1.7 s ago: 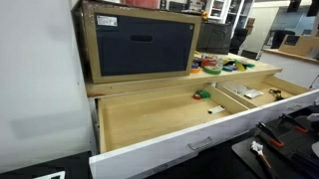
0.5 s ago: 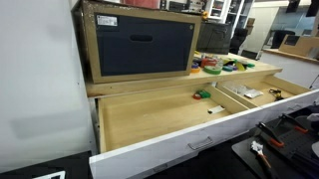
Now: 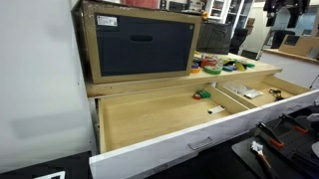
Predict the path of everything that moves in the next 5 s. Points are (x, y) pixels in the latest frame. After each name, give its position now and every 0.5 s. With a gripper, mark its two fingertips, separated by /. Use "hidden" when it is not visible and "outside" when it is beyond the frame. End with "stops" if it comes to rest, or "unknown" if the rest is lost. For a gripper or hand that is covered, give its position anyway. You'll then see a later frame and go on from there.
gripper: (288, 28)/(269, 26) (272, 44)/(255, 45) (270, 50)/(256, 53) (270, 51)/(255, 54) (259, 65)/(241, 69) (259, 87)/(240, 95) (260, 91)/(241, 99) (260, 91)/(241, 99) (260, 91)/(241, 99) (249, 88)/(232, 95) (234, 87)/(222, 95)

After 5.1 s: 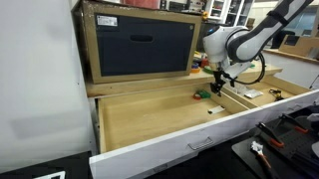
gripper: (231, 87)/(219, 96) (220, 84)/(210, 93) (215, 82)/(210, 92) (214, 79)/(213, 90) (213, 75)/(210, 87) (212, 77)/(209, 89) (212, 78)/(209, 90) (210, 82)/(208, 95) (206, 86)/(206, 99) (204, 87)/(204, 97) (202, 89)/(203, 92)

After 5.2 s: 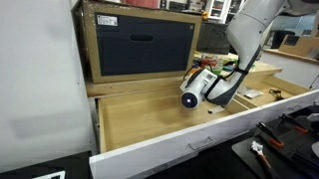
gripper: (201, 89)/(201, 89) (199, 89)/(199, 89) (198, 91)/(198, 91) (196, 93)/(196, 93) (195, 94)/(195, 94) (194, 93)/(194, 93) (194, 93)/(194, 94) (195, 96)/(195, 96) (196, 99)/(196, 99) (199, 105)/(199, 105) (203, 107)/(205, 108)

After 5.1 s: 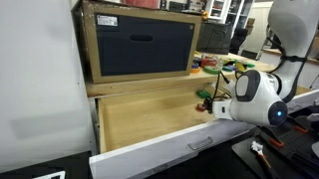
gripper: (204, 106)/(206, 109) (208, 88)/(214, 100) (224, 69)/(227, 82) (224, 85)/(224, 96) (211, 94)/(208, 101) (213, 86)/(208, 90) (209, 87)/(203, 92) (205, 89)/(200, 97) (203, 94)/(202, 104) (198, 95)/(202, 106) (197, 96)/(202, 106)

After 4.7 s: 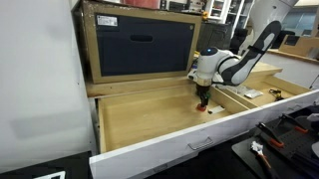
red tape roll: (201, 107) (201, 106) (200, 104) (202, 105) (208, 104) (215, 100) (226, 91) (233, 81) (237, 68) (245, 49) (245, 39)
gripper: (198, 95)/(202, 106) (197, 97)/(201, 105) (198, 101)/(199, 103) (198, 101)/(199, 103) (207, 104)/(209, 106) (214, 97)/(215, 100) (226, 88)/(226, 90) (235, 79)/(235, 81) (236, 68)/(235, 70) (249, 48)/(247, 48) (248, 37)/(247, 38)

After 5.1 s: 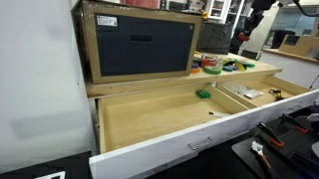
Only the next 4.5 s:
red tape roll: (244, 37) (238, 38) (239, 39) (227, 42) (213, 48) (206, 55) (207, 55) (211, 54) (217, 55) (222, 56)
gripper: (245, 37)/(244, 37) (239, 37)/(237, 38) (240, 38)/(238, 39) (234, 39)/(233, 39) (214, 48)/(213, 49) (207, 56)/(205, 56) (211, 56)/(209, 57) (211, 51)/(210, 52) (220, 54)/(219, 55) (225, 58)/(224, 58)

